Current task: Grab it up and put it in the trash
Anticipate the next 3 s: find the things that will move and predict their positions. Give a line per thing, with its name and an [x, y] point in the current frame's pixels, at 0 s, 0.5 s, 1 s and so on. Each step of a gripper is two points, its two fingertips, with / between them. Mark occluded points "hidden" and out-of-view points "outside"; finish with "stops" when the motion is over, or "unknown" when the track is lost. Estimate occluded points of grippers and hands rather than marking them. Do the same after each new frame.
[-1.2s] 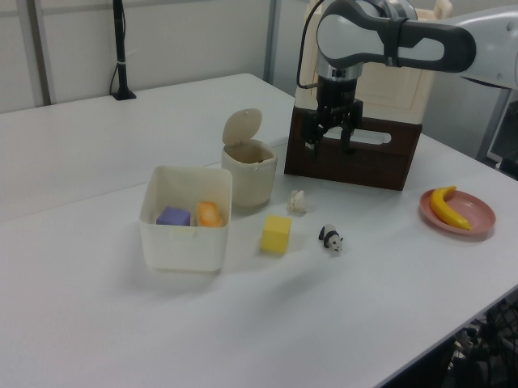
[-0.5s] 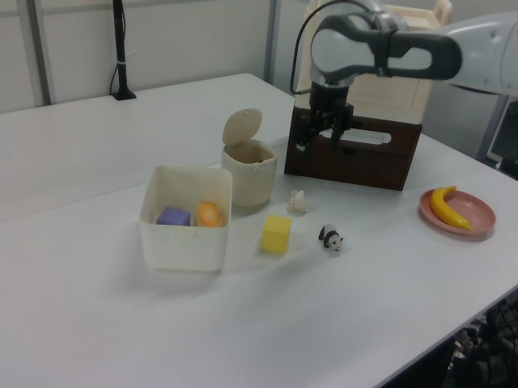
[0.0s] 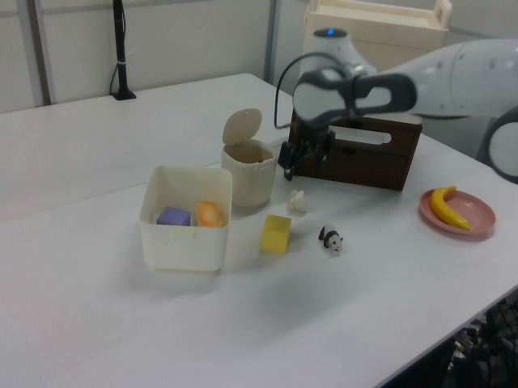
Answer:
crumpled white paper ball: [297, 202] [297, 202] [299, 200] [298, 184] [278, 155] [257, 136] hidden
gripper: [317, 166]/[290, 177] [308, 189]/[285, 202] [303, 195]/[294, 200] [304, 186]/[303, 187] [280, 140]/[279, 141] [258, 137]/[250, 138] [278, 138]/[249, 142]

